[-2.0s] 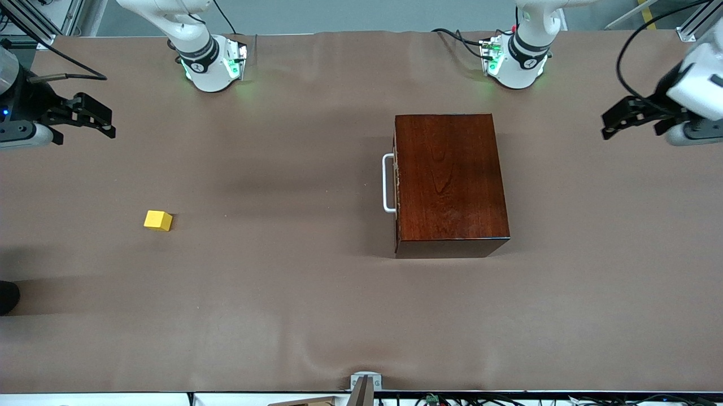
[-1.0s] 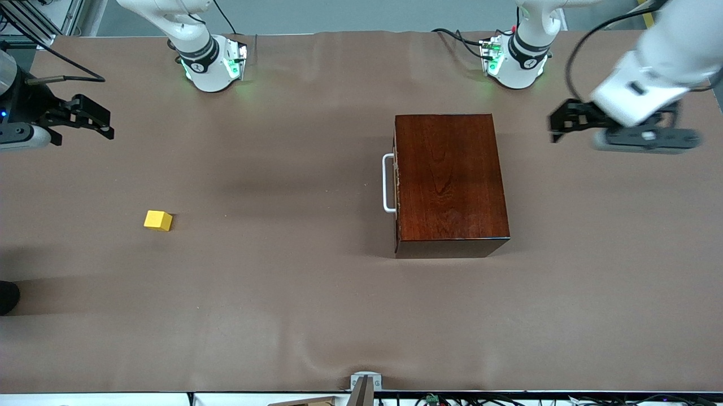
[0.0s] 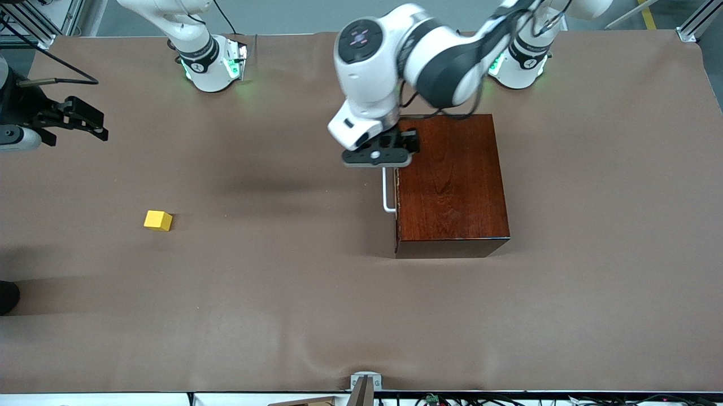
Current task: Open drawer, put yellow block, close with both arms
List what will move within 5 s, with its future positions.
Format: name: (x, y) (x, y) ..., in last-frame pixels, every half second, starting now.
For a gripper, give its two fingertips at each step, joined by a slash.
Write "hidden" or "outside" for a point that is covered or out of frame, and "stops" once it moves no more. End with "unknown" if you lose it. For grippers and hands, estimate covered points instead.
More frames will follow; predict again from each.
wooden drawer with white handle: (441, 185) (441, 185) (441, 185) (436, 185) (419, 185) (398, 186) (393, 186) stops
robot's left gripper: (368, 158)/(406, 157) (357, 173)/(389, 170) (358, 181)/(387, 178) (355, 186)/(384, 184) (327, 189)/(358, 185) (308, 190)/(340, 185) (303, 192)/(334, 188) (308, 192)/(340, 186) (313, 175)/(349, 167) (394, 177)/(436, 162) (467, 188)/(511, 172)
robot's right gripper: (58, 141)/(105, 137) (57, 143)/(104, 138) (57, 147)/(104, 142) (52, 148)/(100, 144) (54, 167)/(98, 165) (64, 186)/(105, 185) (72, 199)/(111, 199) (86, 212)/(122, 213) (98, 218)/(130, 220) (114, 220)/(144, 223) (125, 222)/(154, 225)

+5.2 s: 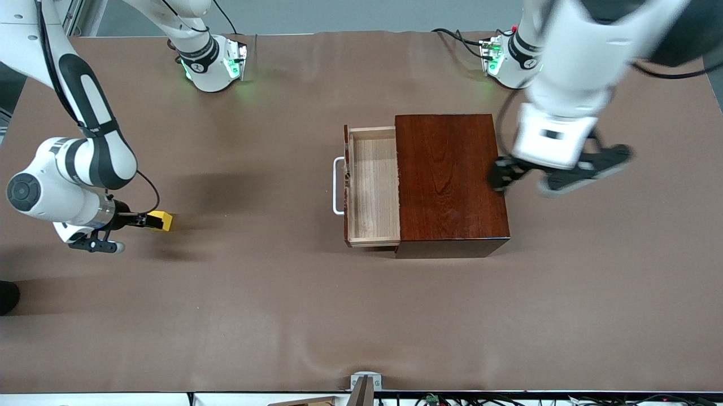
yellow block: (158, 221) (158, 221) (159, 221) (159, 217) (174, 210) (196, 203) (219, 196) (250, 182) (282, 168) (319, 160) (347, 165)
robot's left gripper: (503, 193)/(546, 175) (578, 174)/(627, 163) (595, 149)/(645, 143) (588, 126)/(639, 125) (593, 124)/(644, 124) (602, 129)/(652, 126) (606, 131)/(654, 128) (606, 123)/(655, 120) (603, 119)/(652, 115) stops
robot's right gripper: (131, 222)/(159, 225) (135, 221)/(163, 224) (147, 220)/(163, 223) (147, 216)/(163, 218) (152, 210)/(168, 213) (177, 200)/(194, 206) (204, 193)/(221, 201) (238, 179)/(253, 191) (271, 162)/(282, 179) (309, 152)/(319, 170) (340, 159)/(346, 178)

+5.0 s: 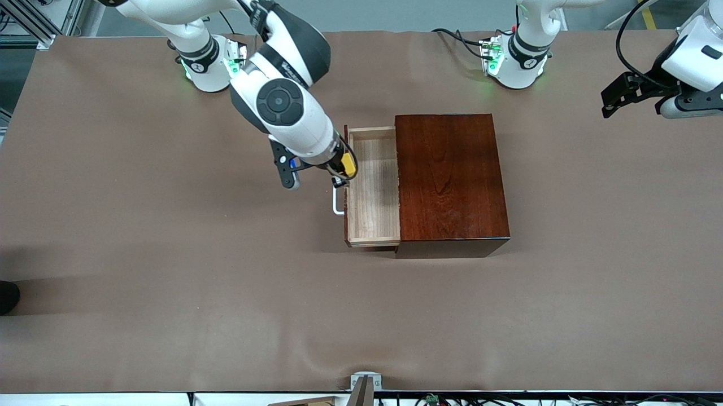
yellow block: (346, 165) (361, 168) (367, 171) (367, 176) stops
robot's left gripper: (606, 114)/(655, 111) (605, 114)/(654, 111) (606, 115)/(656, 115) (611, 115)/(663, 115) (572, 126)/(622, 131) (521, 128)/(568, 135) (433, 136)/(474, 133) (348, 164)/(382, 150) (305, 195)/(331, 177) (299, 202)/(321, 183) (310, 202)/(331, 181)
robot's right gripper: (338, 158)/(345, 178) (359, 160)/(362, 180) (362, 164)/(365, 183) (365, 172)/(368, 190) (362, 169)/(365, 192) (351, 171)/(354, 203) (319, 173)/(323, 211) (285, 176)/(294, 214) (242, 180)/(256, 217) (194, 179)/(221, 208) (158, 172)/(196, 190)

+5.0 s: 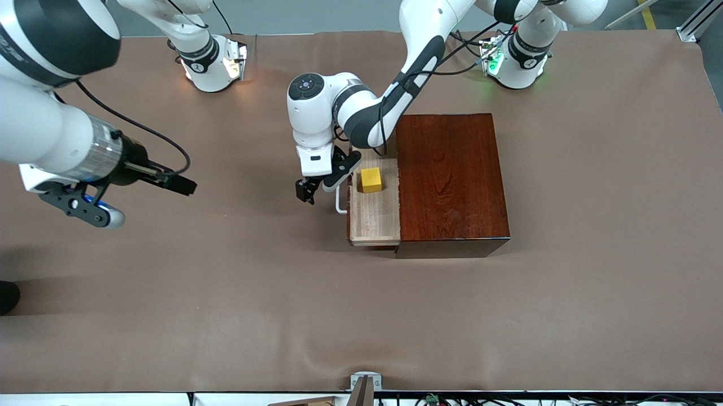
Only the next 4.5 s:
yellow block: (371, 180) (402, 178) hidden hidden hidden hidden hidden hidden hidden hidden
wooden drawer with white handle: (395, 186) (428, 185) (436, 185) stops
robot's left gripper: (311, 202)/(332, 181) (346, 207)/(365, 183) (372, 203)/(388, 176) (366, 207)/(383, 180) (379, 194)/(407, 167) (479, 184)/(520, 161) (578, 167)/(630, 158) (606, 145)/(658, 143) (597, 120)/(647, 121) (610, 120)/(662, 121)
robot's right gripper: (155, 171)/(193, 188) (118, 158)/(162, 165) (115, 157)/(160, 162) (75, 159)/(123, 159) (56, 151)/(105, 148) (44, 137)/(91, 133) stops

